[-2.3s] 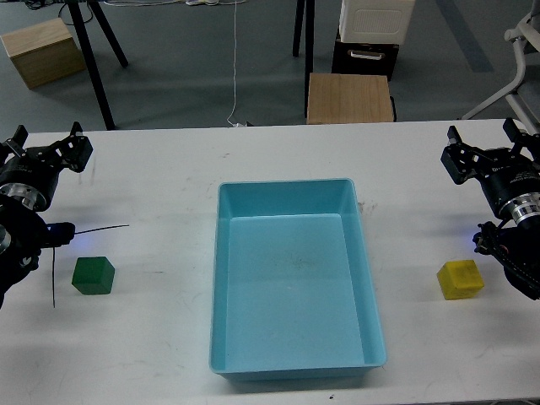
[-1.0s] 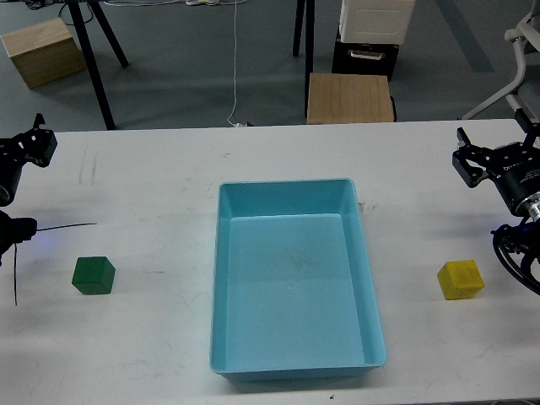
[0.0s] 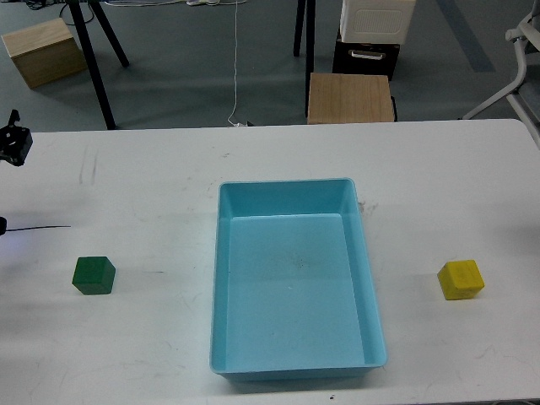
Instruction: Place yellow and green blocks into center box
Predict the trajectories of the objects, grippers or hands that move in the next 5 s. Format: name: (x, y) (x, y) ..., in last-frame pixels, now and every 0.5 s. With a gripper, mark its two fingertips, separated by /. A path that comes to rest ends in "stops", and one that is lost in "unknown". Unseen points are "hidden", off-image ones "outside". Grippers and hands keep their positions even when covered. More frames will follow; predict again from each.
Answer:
robot's left gripper: outside/(23, 115) outside/(14, 116) outside/(19, 116) outside/(19, 121) outside/(18, 121) outside/(10, 118) outside/(4, 118) outside/(5, 119) stops
robot's right gripper: outside outside outside outside outside outside outside (506, 284)/(536, 254) (479, 247)/(511, 236) (485, 264)/(517, 247) (495, 275)/(526, 248)

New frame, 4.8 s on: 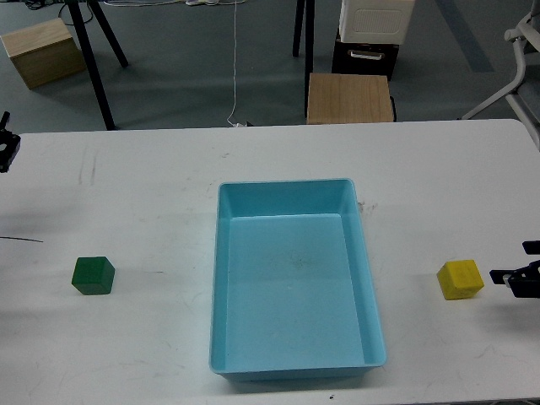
robot's left gripper: outside/(8, 118) outside/(11, 117) outside/(13, 118) outside/(14, 121) outside/(25, 124) outside/(29, 124) outside/(28, 121) outside/(26, 125) stops
robot's right gripper: (493, 273)/(525, 247) (484, 278)/(513, 251) (471, 274)/(501, 251) (484, 253)/(516, 251) (507, 272)/(537, 286) (492, 243)/(517, 264) (497, 225)/(527, 245) (492, 186)/(520, 206) (490, 147)/(510, 175) (487, 138)/(505, 168) (503, 148)/(522, 178)

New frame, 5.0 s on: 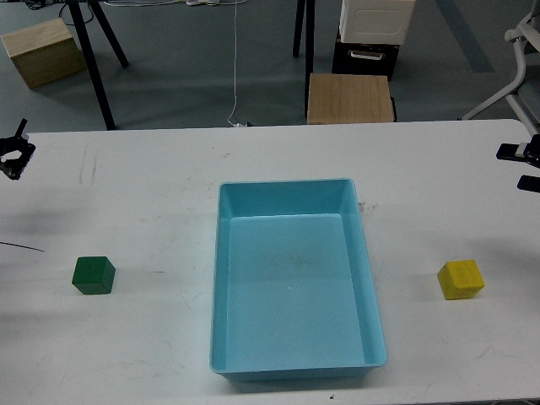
robot's left gripper: outside/(26, 125) outside/(16, 127) outside/(10, 126) outside/(3, 131) outside/(4, 132) outside/(5, 134) outside/(3, 136) outside/(5, 138) outside/(4, 139) outside/(1, 138) outside
robot's right gripper: (504, 148)/(522, 178) (523, 102)/(520, 150) (499, 147)/(510, 187) (509, 229)/outside (496, 230)/(528, 257) (478, 231)/(509, 257) (465, 228)/(496, 253) (460, 241)/(493, 265) (448, 253)/(482, 274) (437, 256)/(474, 275) (443, 263)/(480, 281)

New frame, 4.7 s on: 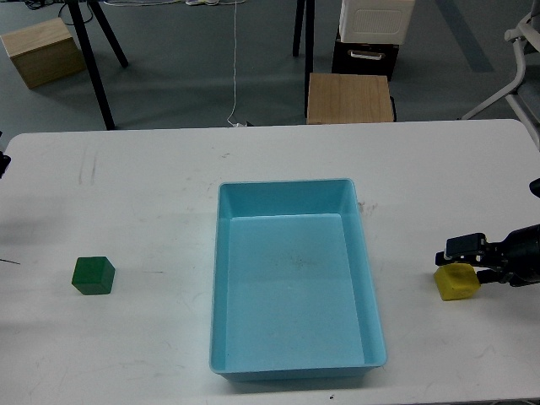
yellow block: (457, 282) (459, 280) (461, 280) (461, 280) (453, 279) (447, 280) (443, 282) (447, 255) (403, 198) (351, 206) (320, 230)
robot's left gripper: outside outside/(1, 135) outside/(0, 134) outside outside outside outside outside outside outside outside
robot's right gripper: (439, 257)/(477, 275) (443, 263)/(479, 281) (446, 274)/(475, 287) (444, 273)/(474, 287) (441, 274)/(465, 286) (438, 278)/(454, 286) (441, 280)/(449, 285) (445, 267)/(453, 272) (417, 201)/(424, 206) (344, 202)/(351, 206) (314, 212)/(337, 223)

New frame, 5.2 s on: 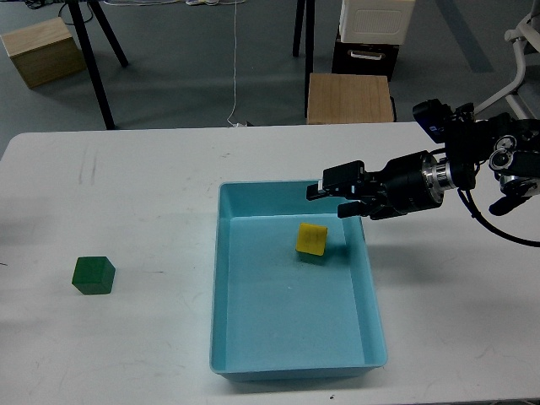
yellow block: (312, 240) (315, 251) stops
robot's left gripper: outside outside outside outside outside outside outside outside outside outside (31, 98)/(4, 119)
robot's right gripper: (312, 197)/(343, 214) (310, 182)/(340, 202) (416, 137)/(439, 169) (418, 149)/(441, 180) (422, 154)/(444, 186) (458, 161)/(475, 198) outside outside outside outside outside

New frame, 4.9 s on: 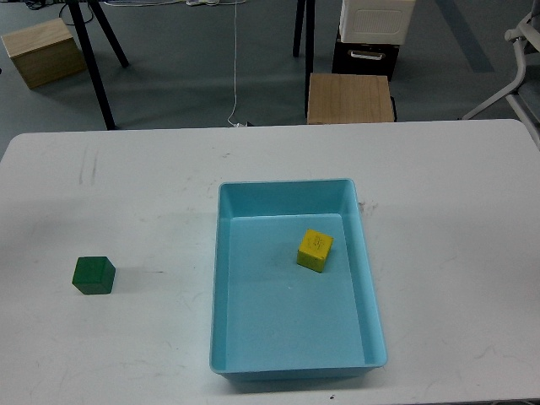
robot's left gripper: (20, 91)/outside (45, 51)/(18, 65) outside outside (72, 42)/(42, 41) (126, 249)/(93, 225) (114, 249)/(79, 225) (91, 262)/(55, 240) (98, 263)/(62, 242) (109, 266)/(74, 246) (113, 269)/(78, 250)

